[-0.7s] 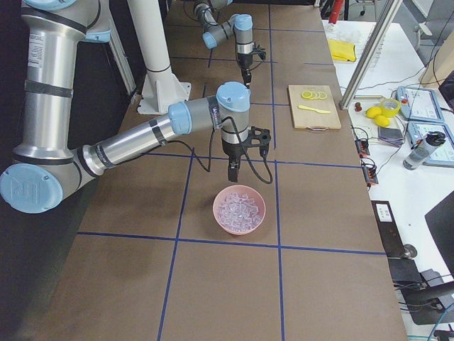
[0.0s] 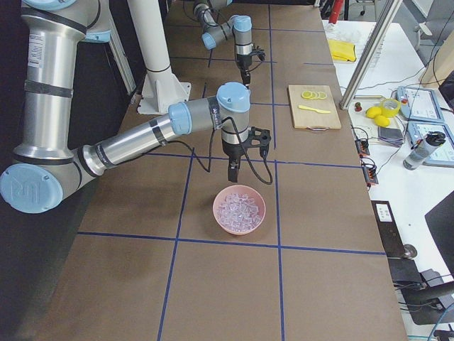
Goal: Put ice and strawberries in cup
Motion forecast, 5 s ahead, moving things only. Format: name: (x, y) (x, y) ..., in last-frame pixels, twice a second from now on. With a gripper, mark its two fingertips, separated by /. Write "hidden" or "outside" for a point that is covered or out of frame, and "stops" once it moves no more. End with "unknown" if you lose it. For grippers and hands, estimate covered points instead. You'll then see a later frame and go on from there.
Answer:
robot's left gripper: (248, 85)/(250, 88) (248, 83)/(250, 87) (248, 58)/(248, 62) (250, 13)/(247, 18) outside outside outside outside stops
robot's right gripper: (238, 159)/(235, 181) (238, 159)/(235, 180) (238, 162)/(236, 184) (238, 176)/(238, 199) (235, 194)/(236, 218) (226, 214)/(227, 240) (221, 221)/(221, 247) (222, 220)/(223, 246) (223, 219)/(222, 245) (222, 221)/(222, 247) (229, 218)/(230, 244)

